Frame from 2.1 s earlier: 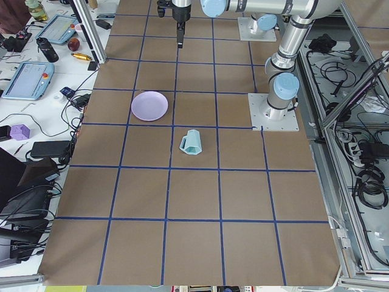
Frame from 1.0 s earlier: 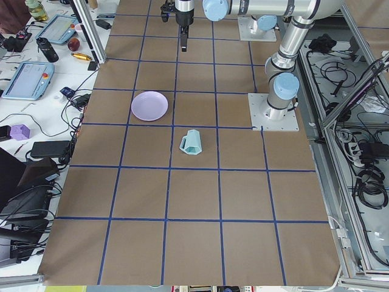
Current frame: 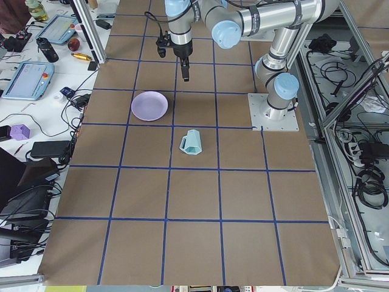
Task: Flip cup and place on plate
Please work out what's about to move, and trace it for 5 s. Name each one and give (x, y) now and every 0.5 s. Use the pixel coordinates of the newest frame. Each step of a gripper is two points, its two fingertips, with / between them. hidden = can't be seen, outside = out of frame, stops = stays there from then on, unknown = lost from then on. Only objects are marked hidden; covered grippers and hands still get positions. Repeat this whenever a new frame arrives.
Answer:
mint green faceted cup: (191, 142) (191, 142) (191, 142) (191, 142) (191, 142) (191, 142) (191, 142) (191, 141) (188, 135) (180, 121) (173, 108)
black robot gripper: (187, 82)/(186, 77) (190, 107)/(190, 103) (194, 133)/(194, 128) (193, 140)/(193, 134) (192, 145)/(192, 137) (191, 145)/(191, 137) (191, 143)/(191, 136) (191, 141)/(191, 136) (188, 134)/(188, 130) (180, 120)/(180, 116) (173, 107)/(171, 103)

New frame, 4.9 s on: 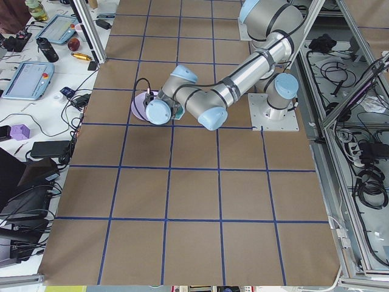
mint green faceted cup: (174, 109) (163, 102) (151, 94) (148, 96) (149, 100) stops
black robot gripper: (174, 108)/(173, 104) (163, 101)/(162, 98) (152, 95)/(151, 92) (149, 96)/(148, 93) (150, 99)/(148, 96) (151, 98)/(148, 95) (151, 92)/(147, 89) (158, 79)/(154, 75) (171, 59)/(168, 54) (178, 50)/(175, 45) (184, 44)/(181, 39)

